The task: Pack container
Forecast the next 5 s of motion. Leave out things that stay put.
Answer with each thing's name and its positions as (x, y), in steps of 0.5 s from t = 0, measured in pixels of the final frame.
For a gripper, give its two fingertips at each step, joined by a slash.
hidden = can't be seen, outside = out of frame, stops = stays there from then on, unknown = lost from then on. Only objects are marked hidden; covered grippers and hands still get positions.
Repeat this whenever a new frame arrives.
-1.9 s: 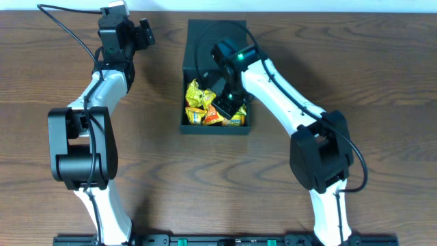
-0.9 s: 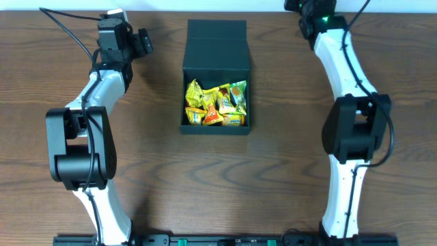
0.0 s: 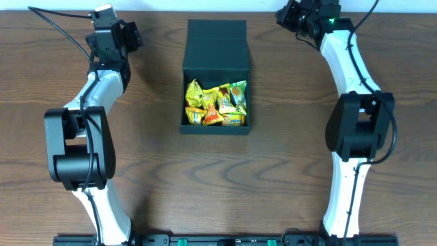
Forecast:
robot's left gripper: (102, 24)/(132, 17) (146, 24)/(171, 25) (169, 43)/(170, 42) (164, 41)/(164, 41) (171, 31)/(171, 31) (182, 43)/(182, 43) (184, 46)/(184, 46) (185, 41)/(186, 41) (188, 47)/(188, 47) (192, 37)/(192, 37) (193, 30)/(194, 30)
robot's right gripper: (276, 14)/(276, 14) (262, 19)/(262, 19) (281, 27)/(281, 27) (267, 38)/(267, 38) (264, 41)/(264, 41) (257, 54)/(257, 54) (249, 58)/(249, 58) (248, 53)/(248, 53) (241, 57)/(241, 57) (240, 52)/(240, 52) (237, 45)/(237, 45)

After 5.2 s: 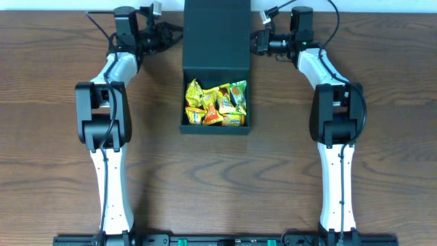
dark green box lid: (216, 33) (216, 30) (216, 32) (216, 55) (215, 101) stops
robot's left gripper: (189, 24)/(189, 24) (192, 24)/(192, 24) (193, 23)/(193, 23) (197, 26)/(197, 26) (206, 29)/(206, 29) (205, 27)/(205, 28) (180, 0)/(182, 0) outside (177, 54)/(177, 55) (133, 131)/(144, 141) (118, 123)/(159, 162)
robot's right gripper: (238, 40)/(238, 40) (238, 34)/(238, 34) (236, 29)/(236, 29) (233, 29)/(233, 29) (229, 31)/(229, 31) (227, 35)/(227, 35) (240, 18)/(240, 18) outside (316, 12)/(316, 12) (311, 115)/(314, 113) (286, 128)/(335, 108)

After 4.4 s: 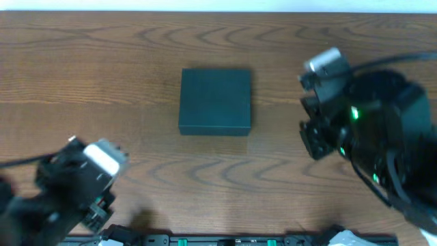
robot's left gripper: (128, 139)/(133, 144) (118, 119)/(160, 159) (116, 133)/(156, 171) (67, 127)/(115, 128) (90, 150)/(126, 143) (98, 151)/(133, 145) (110, 148)/(144, 146) stops
robot's right gripper: (305, 104)/(305, 104) (287, 128)/(335, 108) (286, 128)/(334, 108) (285, 129)/(333, 108) (285, 129)/(333, 109) (285, 129)/(333, 109) (285, 129)/(333, 109) (286, 126)/(334, 103) (304, 151)/(346, 136) (293, 173)/(328, 164) (290, 175)/(323, 167)

